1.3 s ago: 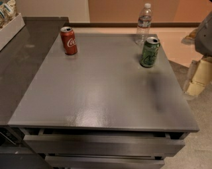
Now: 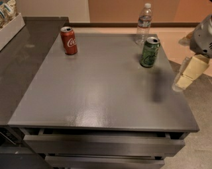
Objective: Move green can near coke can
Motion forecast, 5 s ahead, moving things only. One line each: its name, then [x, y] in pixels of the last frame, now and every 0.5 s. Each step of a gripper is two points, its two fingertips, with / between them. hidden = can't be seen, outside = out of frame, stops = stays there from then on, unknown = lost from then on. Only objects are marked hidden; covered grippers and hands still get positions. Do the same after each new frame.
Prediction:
green soda can: [150, 52] [150, 52] [150, 52] [150, 52] [150, 52] [150, 52] [149, 52] [148, 54] [146, 52] [138, 45] [126, 41]
robot gripper: [176, 89]/[180, 42] [167, 80]/[178, 39] [161, 70]/[178, 36] [158, 65]/[176, 36] [154, 62]/[173, 38] [150, 61]/[168, 37] [146, 60]/[163, 37] [144, 56]/[155, 42] [142, 53]/[151, 42] [133, 46]/[142, 34] [121, 43]/[130, 30]

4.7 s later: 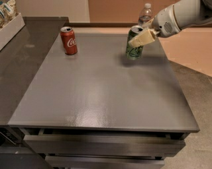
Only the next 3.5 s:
green soda can: [135, 43] [121, 40] [107, 38] [98, 38] [90, 38] [88, 39] [85, 41] [84, 42]
robot gripper: [131, 44]/[139, 32] [117, 42]/[125, 29] [103, 40]/[111, 27] [94, 40]/[101, 26] [86, 39]/[92, 27] [83, 40]/[90, 28] [81, 41]/[87, 29] [79, 41]/[86, 30]

